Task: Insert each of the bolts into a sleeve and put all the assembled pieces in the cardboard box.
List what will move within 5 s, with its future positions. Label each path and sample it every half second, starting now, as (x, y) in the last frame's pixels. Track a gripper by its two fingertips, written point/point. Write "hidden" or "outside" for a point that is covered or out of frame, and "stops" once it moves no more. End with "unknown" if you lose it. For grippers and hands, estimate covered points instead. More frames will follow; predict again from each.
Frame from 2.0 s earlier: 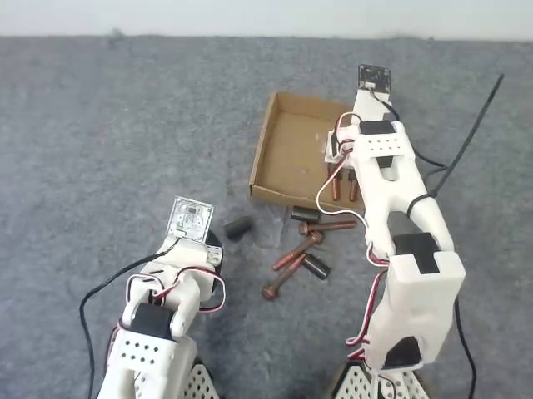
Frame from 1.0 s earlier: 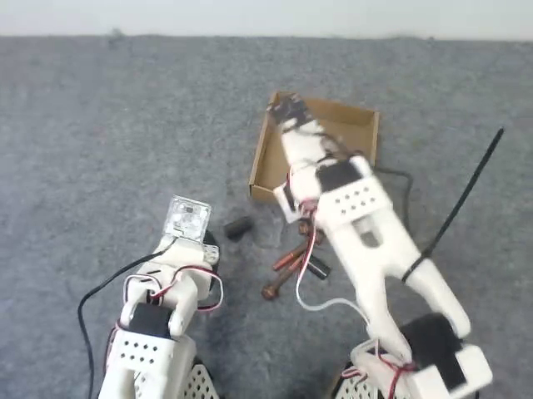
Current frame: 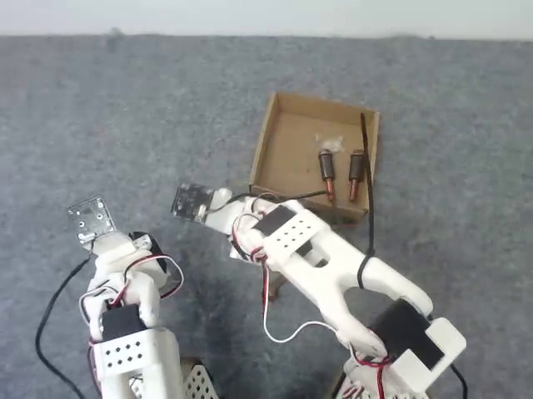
black sleeve: hidden hidden hidden hidden hidden (365, 239) hidden hidden hidden (384, 268) (384, 268)
left gripper: (127, 238)/(135, 234) (126, 237)/(145, 226) (127, 234)/(139, 226) (127, 233)/(137, 227) (127, 233)/(137, 227) (129, 232)/(139, 226) (139, 232)/(148, 229) stops
right gripper: (245, 249)/(252, 229) (241, 244)/(244, 222) (238, 239)/(239, 217) (240, 231)/(243, 215) (291, 195)/(304, 187) (358, 237)/(373, 233) (379, 254)/(394, 252) (385, 258)/(400, 255) (383, 259)/(398, 257) (376, 267)/(391, 264) (376, 268)/(391, 264)

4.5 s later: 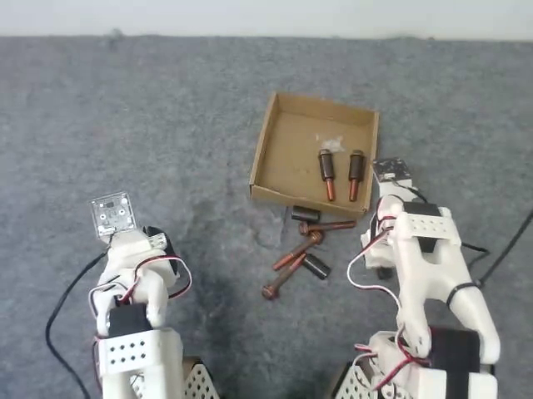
copper bolt: (283, 278) (283, 278) (283, 278) (283, 278) (283, 278) (283, 278) (283, 278) (283, 278) (283, 278) (299, 285) (299, 285)
left gripper: (140, 232)/(149, 229) (140, 232)/(149, 229) (140, 232)/(149, 229) (140, 232)/(149, 229) (142, 235)/(152, 232) (159, 242)/(170, 240) (179, 249)/(192, 250) (242, 274)/(256, 280) (263, 281)/(280, 290) stops

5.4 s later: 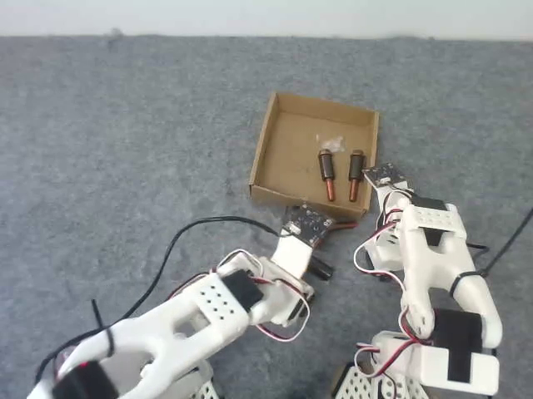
copper bolt: (299, 285) hidden hidden hidden (240, 244) hidden hidden (238, 248) (237, 236) (242, 226) (247, 225)
black sleeve: (319, 268) (329, 272) (336, 275) stops
left gripper: (277, 289)/(296, 305) (269, 293)/(282, 306) (253, 287)/(259, 297) (225, 257)/(229, 267) (222, 247)/(228, 258) (226, 255)/(235, 267) (230, 262)/(242, 276) (219, 248)/(233, 258) (213, 234)/(228, 240) (216, 221)/(232, 223) (221, 219)/(236, 220)

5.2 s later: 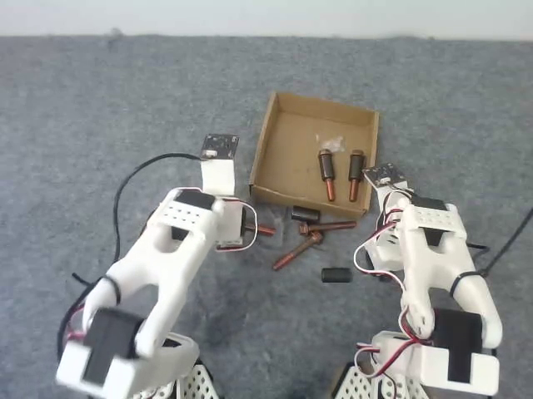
copper bolt: (247, 225) (247, 225) (251, 217) (252, 214) (253, 213) (247, 220) (230, 225) (223, 223) (220, 223) (222, 223) (217, 218)
left gripper: (221, 219)/(236, 221) (227, 224)/(243, 228) (224, 208)/(241, 209) (229, 203)/(246, 201) (233, 204)/(257, 203) (232, 208)/(256, 206) (224, 207)/(243, 210) (216, 205)/(236, 209) (213, 204)/(233, 208) (218, 205)/(233, 208) (214, 200)/(226, 202)

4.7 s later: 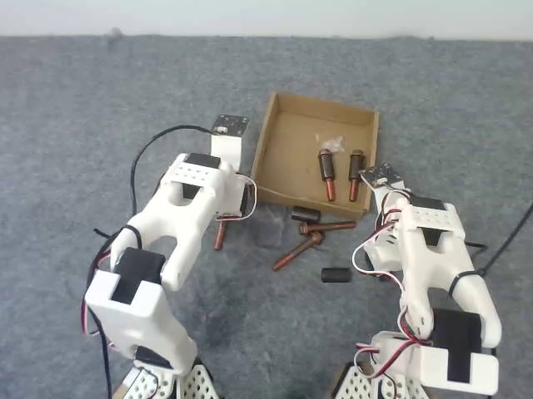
black sleeve: (383, 268) (383, 268) hidden hidden (393, 101) (372, 107) (339, 123) (315, 171) (308, 183) (305, 186) (296, 185)
copper bolt: (223, 223) (212, 214) (208, 213) (207, 213) (207, 213) (207, 213) (207, 213) (207, 213) (208, 213) (210, 213) (211, 207)
left gripper: (221, 205)/(233, 208) (209, 197)/(221, 199) (204, 196)/(216, 198) (202, 196)/(214, 198) (202, 196)/(214, 198) (202, 196)/(214, 198) (202, 196)/(214, 198) (202, 196)/(214, 198) (204, 196)/(216, 198) (207, 196)/(218, 198) (207, 190)/(218, 192)
right gripper: (376, 270)/(391, 264) (376, 270)/(391, 264) (392, 232)/(407, 226) (412, 177)/(426, 173) (401, 122)/(416, 118) (364, 109)/(380, 106) (331, 125)/(347, 123) (306, 174)/(323, 171) (299, 186)/(316, 183) (296, 190)/(314, 186) (288, 189)/(306, 185)

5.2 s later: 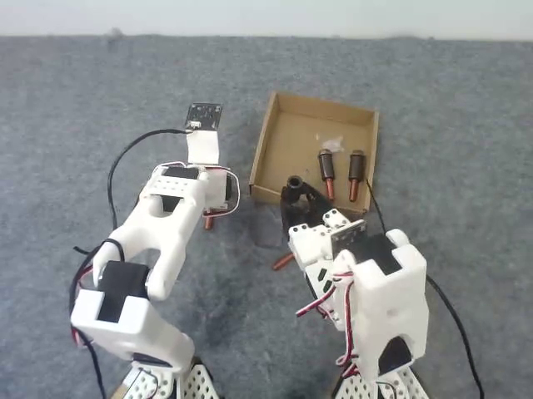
black sleeve: (293, 189) (284, 192) (282, 193) (278, 196) (274, 200) (270, 203) (266, 206) (266, 209) stops
copper bolt: (212, 204) hidden (237, 161) (251, 169) (254, 172) (254, 173) (253, 174) (254, 175) (257, 177) (263, 183) (263, 189)
left gripper: (207, 186)/(218, 188) (206, 162)/(218, 164) (227, 152)/(238, 153) (247, 158)/(258, 161) (250, 162)/(261, 164) (249, 163)/(260, 165) (248, 165)/(259, 167) (249, 166)/(259, 167) (252, 167)/(263, 169) (258, 172)/(268, 175) (258, 178)/(270, 181)
right gripper: (285, 193)/(303, 188) (276, 196)/(293, 190) (274, 196)/(291, 190) (269, 200)/(286, 194) (266, 204)/(282, 197) (263, 208)/(278, 200) (260, 211)/(275, 203) (260, 214)/(275, 205) stops

